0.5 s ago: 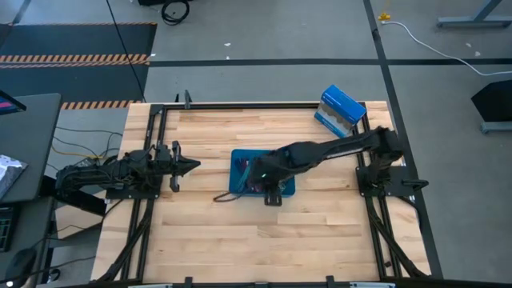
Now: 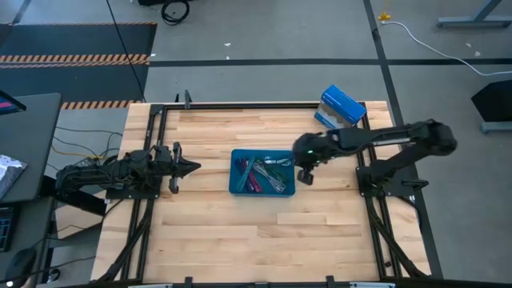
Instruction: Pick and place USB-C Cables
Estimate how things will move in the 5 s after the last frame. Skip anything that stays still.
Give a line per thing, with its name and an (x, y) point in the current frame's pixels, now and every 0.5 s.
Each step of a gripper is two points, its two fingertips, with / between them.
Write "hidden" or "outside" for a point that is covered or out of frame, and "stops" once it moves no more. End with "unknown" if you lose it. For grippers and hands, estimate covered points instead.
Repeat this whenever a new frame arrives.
robot's right gripper: (293, 166)/(294, 165) (306, 166)/(306, 166) (314, 163)/(314, 163) (319, 163)/(319, 163) stops

